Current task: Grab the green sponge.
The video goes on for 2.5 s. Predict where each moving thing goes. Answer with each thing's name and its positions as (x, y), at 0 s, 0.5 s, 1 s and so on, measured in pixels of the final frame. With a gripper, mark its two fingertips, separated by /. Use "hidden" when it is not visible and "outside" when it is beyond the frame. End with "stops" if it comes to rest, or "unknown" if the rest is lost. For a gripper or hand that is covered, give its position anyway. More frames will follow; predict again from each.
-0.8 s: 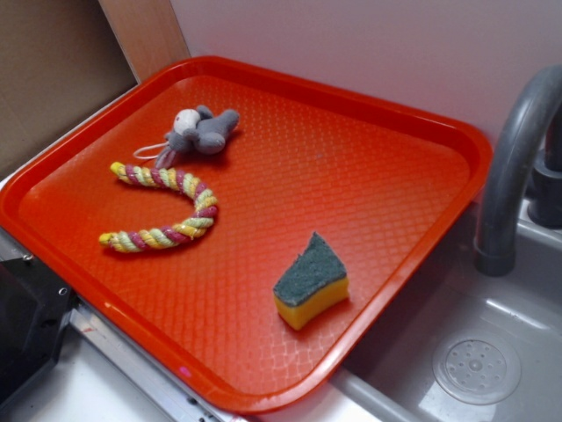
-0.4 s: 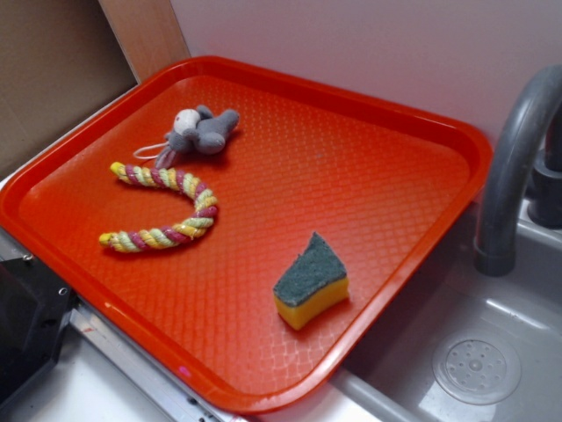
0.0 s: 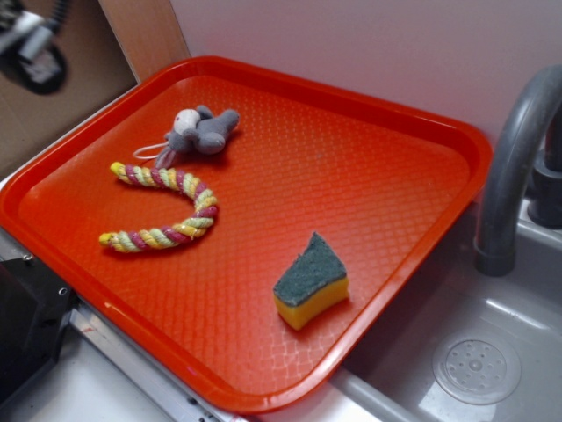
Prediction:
green and yellow sponge: (311, 283) (311, 283) (310, 282) (307, 281) (289, 246) (266, 202)
robot's right gripper: (27, 60)/(69, 80) (225, 168)/(279, 200) (285, 238)/(334, 289) (298, 274)/(342, 330) (310, 286)/(342, 327) (284, 240)/(311, 280)

